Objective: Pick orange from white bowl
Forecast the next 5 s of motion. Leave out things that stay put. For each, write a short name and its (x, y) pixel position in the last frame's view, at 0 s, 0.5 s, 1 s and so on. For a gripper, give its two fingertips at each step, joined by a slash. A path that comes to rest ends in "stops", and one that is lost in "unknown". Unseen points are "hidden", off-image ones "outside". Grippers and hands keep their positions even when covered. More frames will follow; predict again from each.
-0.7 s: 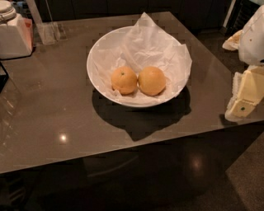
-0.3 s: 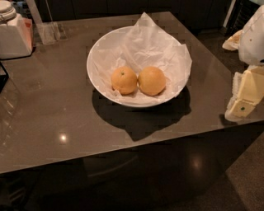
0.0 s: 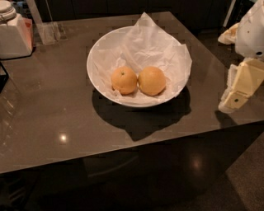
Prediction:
robot gripper: (224, 110)/(219, 40) (199, 86)/(192, 26) (173, 72)/(166, 23) (154, 69)/(149, 29) (151, 76)/(148, 42) (149, 84)/(147, 55) (147, 86)/(146, 61) (146, 86)/(146, 64) (146, 89)/(148, 66) (147, 91)/(149, 69) (146, 90)/(149, 70)

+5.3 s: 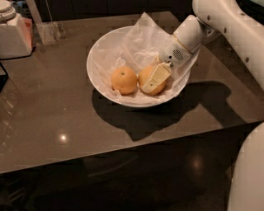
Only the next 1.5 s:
orange: (152, 81) (153, 80) (155, 77) (163, 65)
robot gripper: (145, 90)/(148, 71) (146, 90)/(149, 70) (149, 89)/(151, 69) (156, 82)/(155, 55)

